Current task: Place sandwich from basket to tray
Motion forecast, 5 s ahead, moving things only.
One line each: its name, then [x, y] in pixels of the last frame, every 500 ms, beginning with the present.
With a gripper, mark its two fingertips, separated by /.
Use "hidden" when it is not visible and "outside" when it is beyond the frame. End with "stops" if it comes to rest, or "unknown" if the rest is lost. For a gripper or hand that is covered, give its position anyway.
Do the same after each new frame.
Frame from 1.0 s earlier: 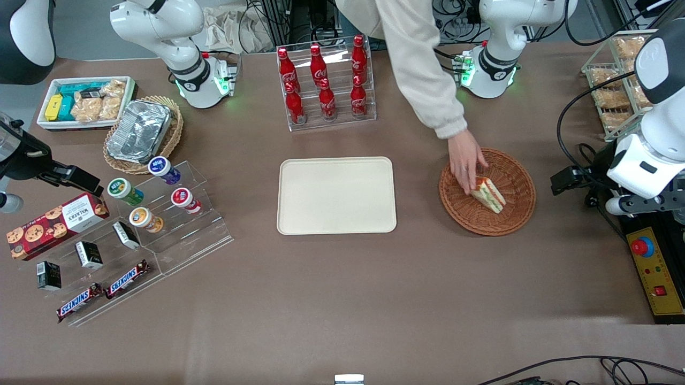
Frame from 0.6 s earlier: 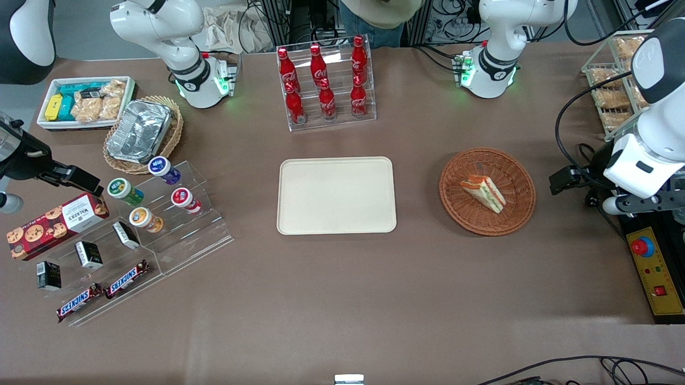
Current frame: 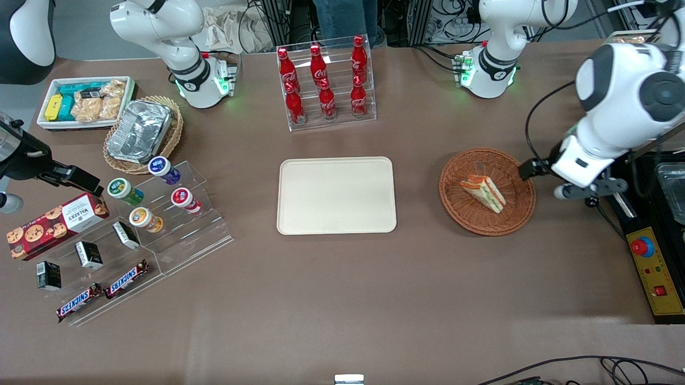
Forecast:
wrapped triangular sandwich: [485, 192] [485, 192] [485, 192] [485, 193] [484, 194] [491, 196] [503, 188] [484, 176] [464, 164] [412, 183] [382, 192]
gripper: [523, 178]/[558, 173] [496, 176]/[524, 162] [479, 201]/[500, 182] [473, 201]/[492, 183] [476, 197]/[485, 189] [487, 197]/[493, 192] [504, 185]/[510, 181] [517, 169]/[524, 166] [463, 156]/[470, 155] [403, 170]/[409, 169] [373, 178]/[380, 178]

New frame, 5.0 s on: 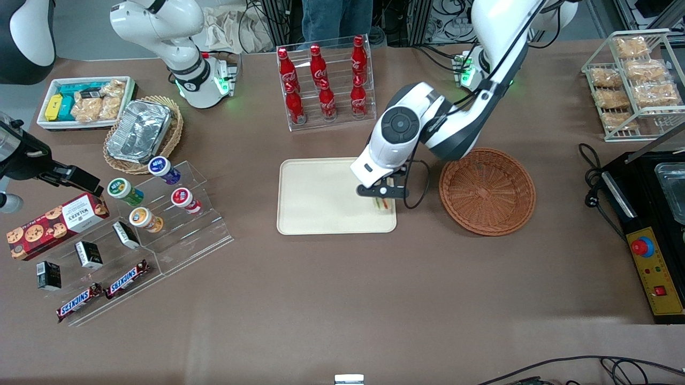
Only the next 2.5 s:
wrapped triangular sandwich: [382, 191] [375, 204] stops
gripper: [374, 177]/[380, 178] [366, 193]/[372, 194] [369, 196]/[374, 196] [380, 197]/[405, 198] [438, 195]/[474, 197] [505, 192]/[545, 190]

